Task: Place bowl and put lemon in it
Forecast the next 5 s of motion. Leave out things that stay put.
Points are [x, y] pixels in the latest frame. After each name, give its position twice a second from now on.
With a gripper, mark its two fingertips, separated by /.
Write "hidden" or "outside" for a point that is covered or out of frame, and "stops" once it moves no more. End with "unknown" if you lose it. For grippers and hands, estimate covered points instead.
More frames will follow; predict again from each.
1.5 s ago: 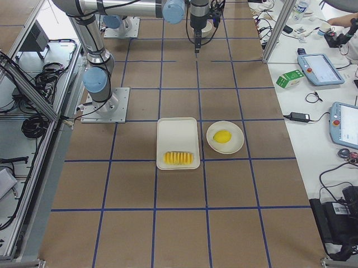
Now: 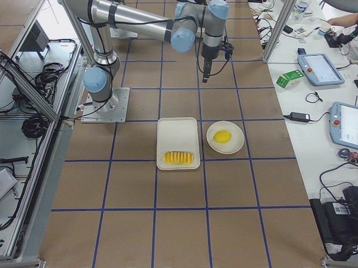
white bowl: hidden hidden hidden [202, 29] [200, 29] [199, 29] [198, 33] [197, 39] hidden hidden hidden
yellow lemon: [222, 136] [222, 136] [222, 136] [222, 136] [222, 136] [222, 136] [222, 132] [222, 120] [220, 99] [217, 80] [212, 63]
left gripper: [199, 21]/[199, 18] [198, 23]/[198, 21] [198, 25]/[198, 23] [198, 27]/[198, 24] [198, 26]/[198, 24] [199, 25]/[199, 23] [198, 28]/[198, 26] [196, 37]/[196, 35] [196, 45]/[196, 43] stops
right gripper: [205, 83]/[205, 79] [212, 103]/[212, 98] [219, 123]/[219, 117] [225, 138]/[224, 132] [224, 140]/[224, 133] [224, 141]/[223, 135] [224, 137]/[223, 131] [223, 125]/[223, 118] [221, 104]/[222, 98] [217, 85]/[219, 79] [211, 67]/[213, 62]

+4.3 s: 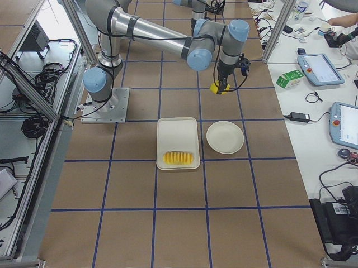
yellow lemon: [220, 88] [215, 71] [209, 54] [206, 47] [204, 47] [201, 47] [200, 49] [199, 52] [197, 54] stops
left gripper: [195, 49]/[195, 47] [196, 47]/[196, 45] [196, 45]/[196, 42] [196, 41]/[196, 39] [196, 37]/[196, 34] [196, 32]/[196, 29] [197, 29]/[197, 26] stops
right gripper: [220, 93]/[222, 87] [214, 76]/[216, 70] [208, 58]/[210, 53] [204, 50]/[206, 45] [202, 51]/[204, 46] [200, 51]/[202, 46] [199, 52]/[201, 48] [198, 55]/[200, 51] [196, 57]/[197, 52] [197, 56]/[197, 51] [199, 54]/[200, 49]

